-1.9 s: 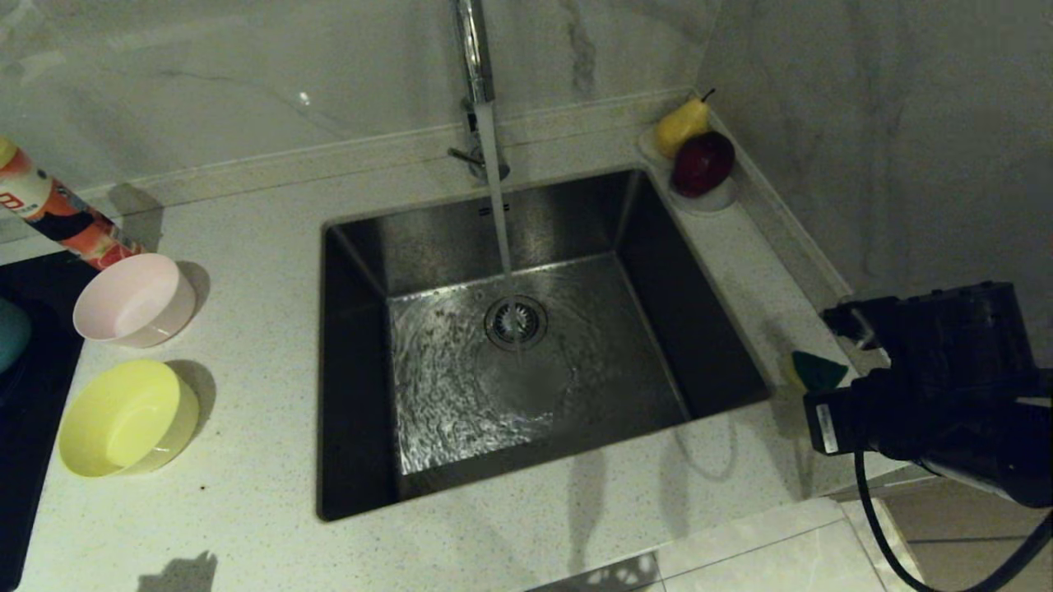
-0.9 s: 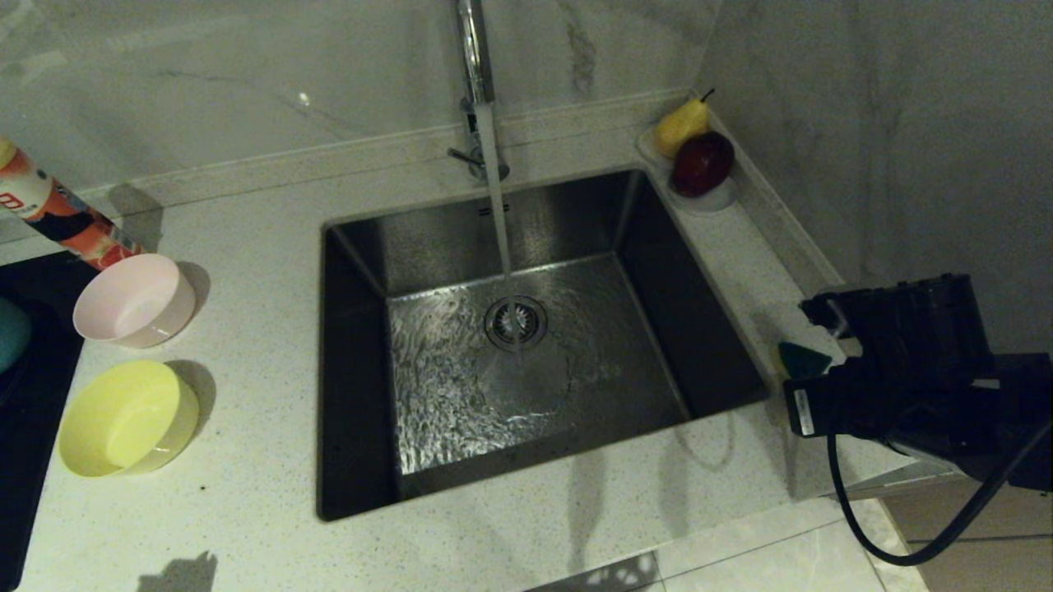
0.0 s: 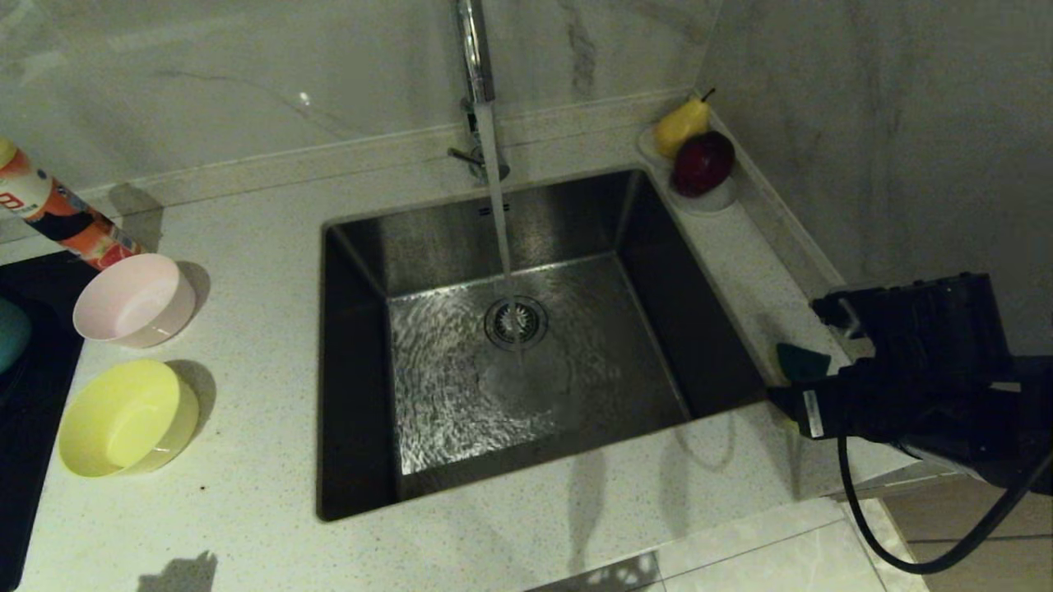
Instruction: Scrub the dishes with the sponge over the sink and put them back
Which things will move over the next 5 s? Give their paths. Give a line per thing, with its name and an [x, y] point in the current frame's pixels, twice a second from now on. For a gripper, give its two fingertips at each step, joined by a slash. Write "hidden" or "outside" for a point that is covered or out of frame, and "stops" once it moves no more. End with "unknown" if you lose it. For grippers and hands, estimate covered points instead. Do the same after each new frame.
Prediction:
robot's right gripper: [774, 395]/[843, 387] [802, 365]/[857, 357] [877, 327]/[879, 327] [1001, 439]/[1002, 437] outside outside outside stops

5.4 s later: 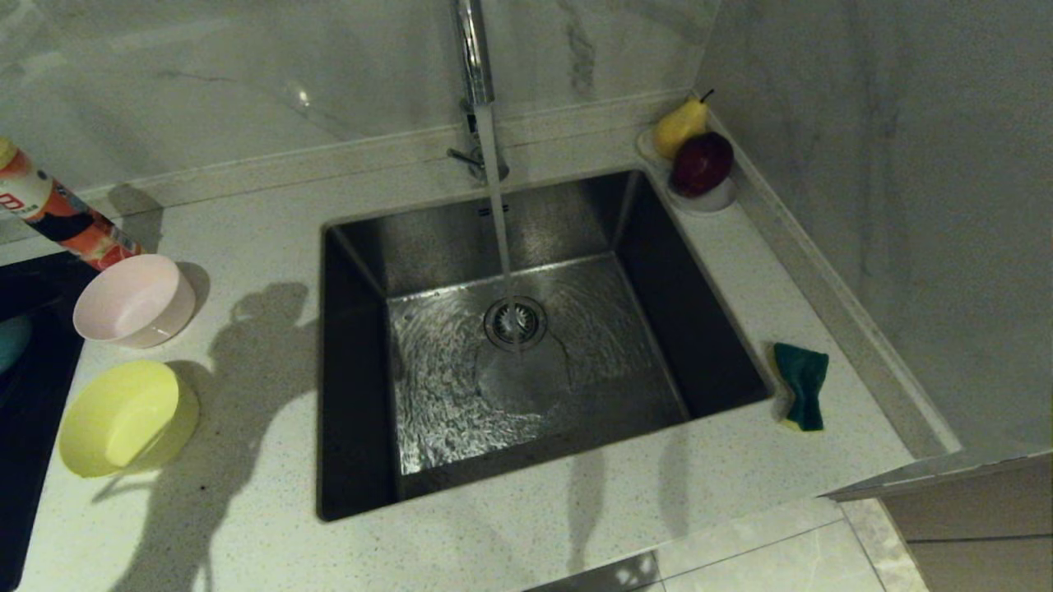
robot's left gripper: [41, 285]/[42, 285] [340, 250]/[341, 249] [402, 249]/[403, 248] [432, 246]/[433, 246] [435, 202]/[435, 201] [445, 202]/[445, 201] [449, 199]/[450, 198] [446, 183]/[446, 182] [450, 170]/[450, 169] stops

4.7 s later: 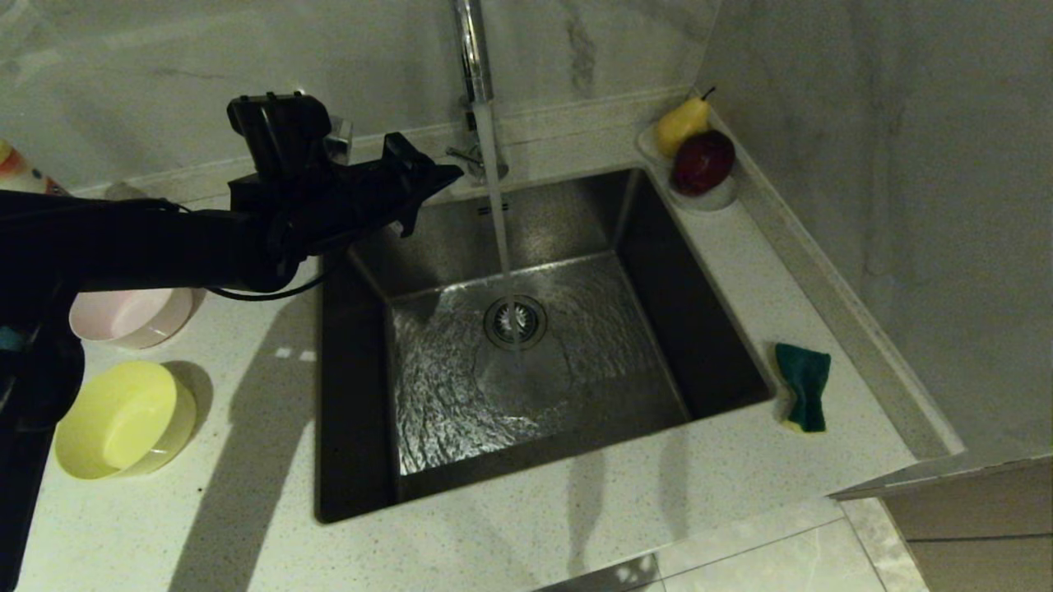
robot's left gripper: [456, 173]/[456, 172] [457, 164]/[457, 163] [455, 152]/[455, 151] [452, 143]/[452, 142] [445, 140]/[445, 140] [437, 144]/[437, 144] [407, 113]/[407, 112] [267, 140]/[268, 140] outside outside outside

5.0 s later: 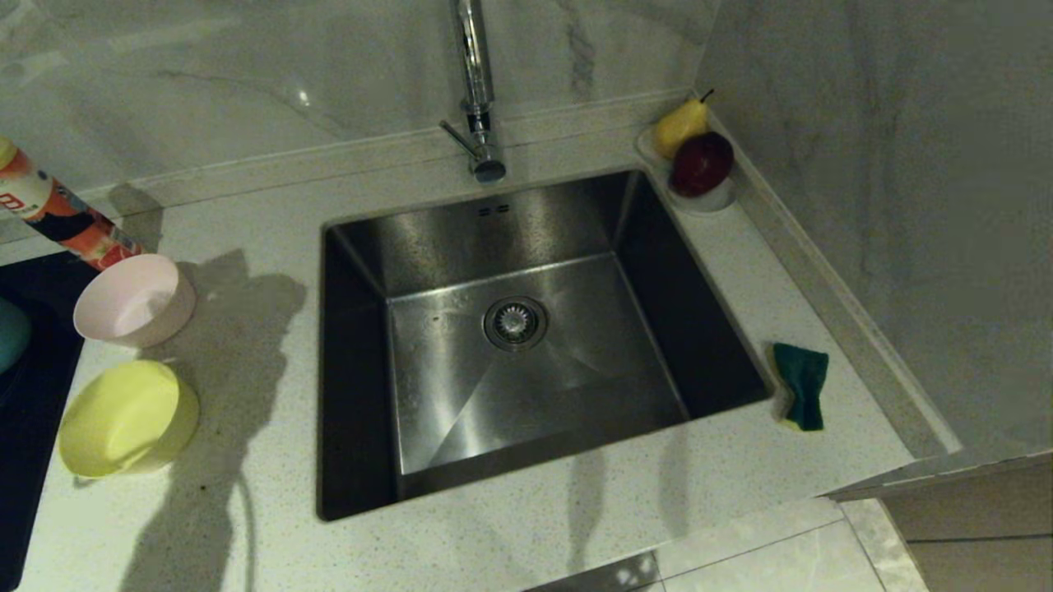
pink bowl: [135, 301] [135, 301] [135, 301] [135, 301] [135, 301] [135, 301] [135, 301] [135, 301] [134, 301] [120, 296] [92, 286]
robot's left gripper: outside outside [3, 267]/[4, 266] [24, 318]/[42, 305] [18, 350]/[77, 301] [35, 379]/[100, 314] [45, 388]/[111, 317] [51, 393]/[118, 321] [62, 401]/[129, 330] [79, 374]/[109, 341] [72, 342]/[73, 342]

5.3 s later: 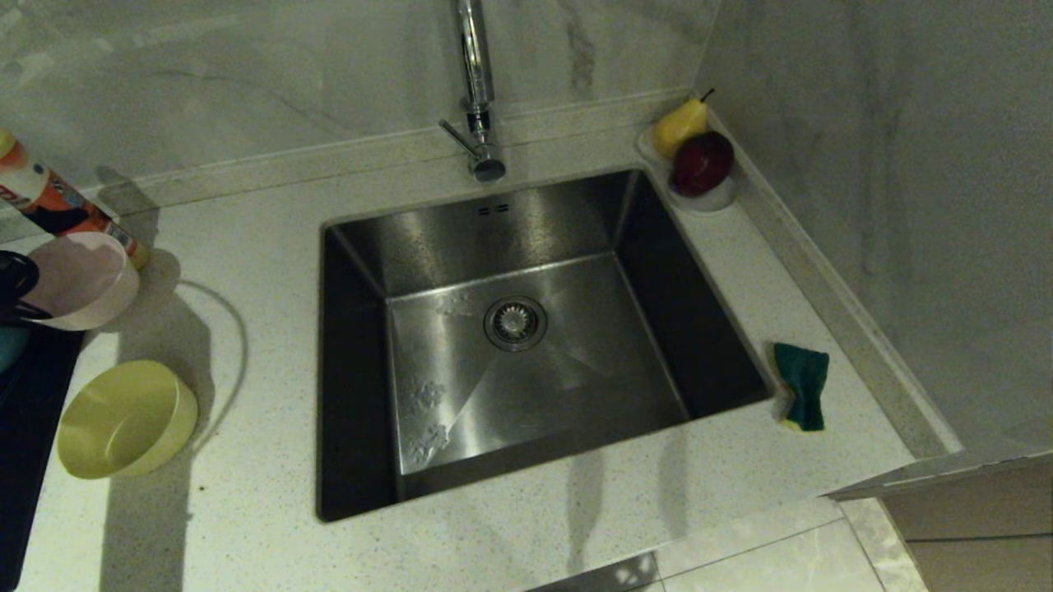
pink bowl: [77, 281] [59, 281] [74, 339] [82, 366] [90, 393] [99, 414] stops
robot's left gripper: [39, 322]/[40, 321] [9, 305]/[10, 304] [31, 386]/[33, 384] [49, 433]/[50, 432] [49, 452]/[50, 451] [53, 461]/[55, 459] [15, 463]/[69, 409] outside/[23, 346] outside outside outside

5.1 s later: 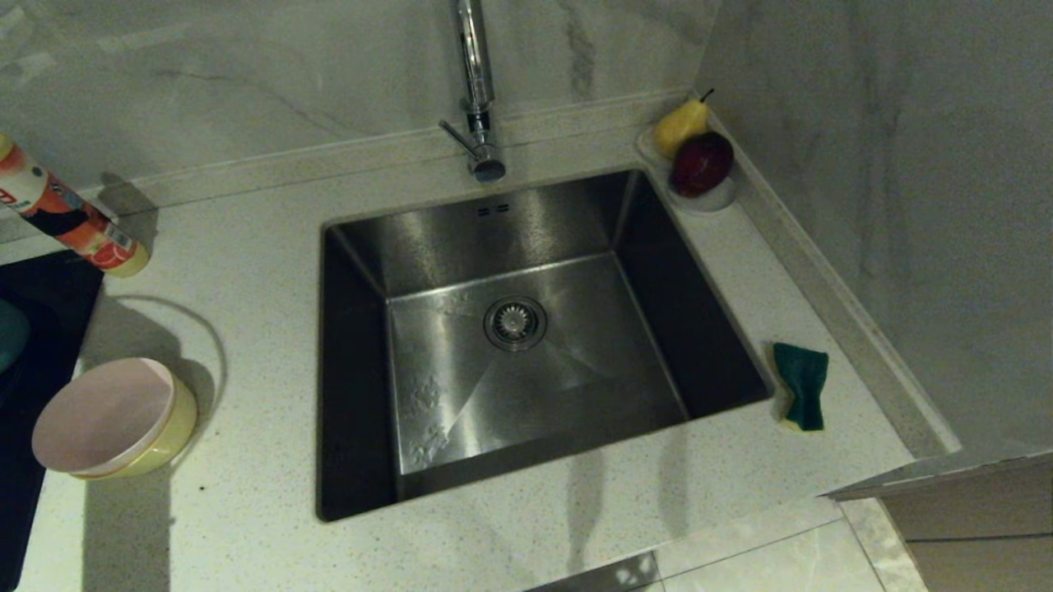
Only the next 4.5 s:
teal bowl: [3, 339] [3, 339] [3, 339] [3, 339] [3, 341] [0, 353] [0, 344] [21, 339] [49, 335] [65, 344]
robot's left gripper: outside outside outside outside outside outside outside outside outside [24, 393]/[27, 390]

